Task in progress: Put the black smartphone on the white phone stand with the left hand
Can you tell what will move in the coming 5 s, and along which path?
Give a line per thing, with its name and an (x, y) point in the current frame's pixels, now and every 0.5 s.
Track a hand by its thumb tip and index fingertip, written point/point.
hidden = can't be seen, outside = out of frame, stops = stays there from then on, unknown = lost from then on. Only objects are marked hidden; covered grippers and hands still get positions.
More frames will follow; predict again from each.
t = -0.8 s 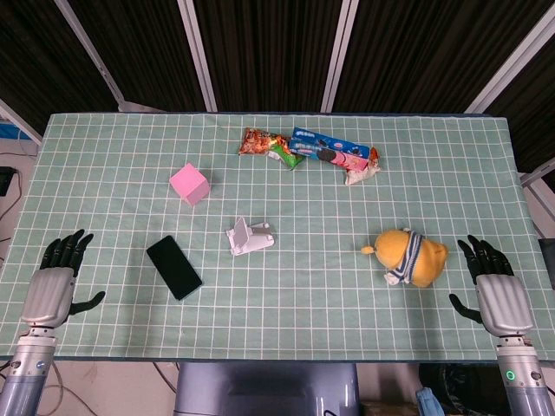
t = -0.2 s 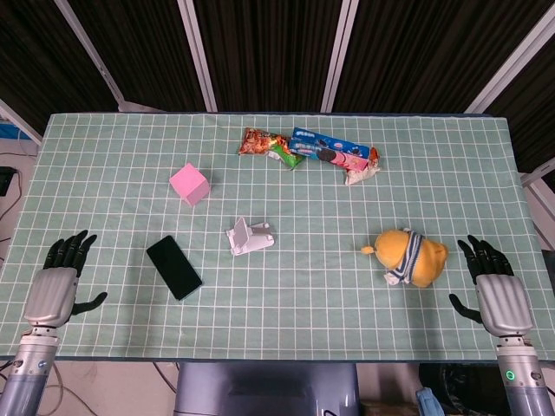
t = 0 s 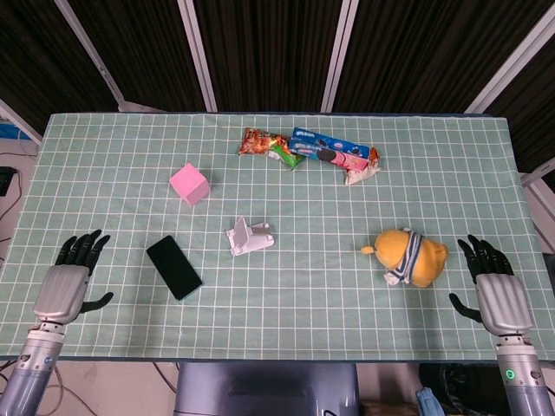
black smartphone: (174, 268) (174, 268) (174, 268) (174, 268) (174, 268) (174, 268) (174, 268) (173, 267) (177, 258) (193, 239) (205, 232)
left robot hand: (112, 294)/(109, 236) (133, 286)/(157, 236) (150, 281)/(179, 240) (159, 284)/(187, 249) (163, 287)/(190, 253) (164, 286)/(191, 254) (165, 285)/(189, 255) (165, 283)/(190, 253) (167, 273)/(191, 242) (187, 256)/(200, 218) (207, 248)/(212, 213)

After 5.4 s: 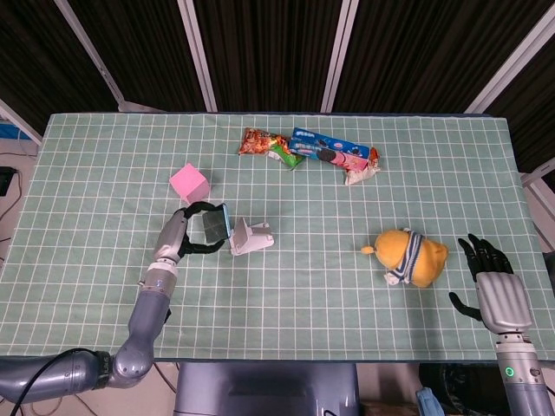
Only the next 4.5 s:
black smartphone: (215, 225) (228, 225) (236, 226) (239, 227) (240, 227) (239, 227) (241, 228) (245, 230) stops
left robot hand: (223, 242)/(221, 208) (235, 242)/(232, 212) (242, 241)/(240, 214) (246, 241)/(244, 217) (247, 242)/(244, 217) (245, 242)/(243, 217) (242, 243)/(240, 217) (236, 244)/(229, 212) (225, 249)/(214, 204) (208, 253)/(198, 200)

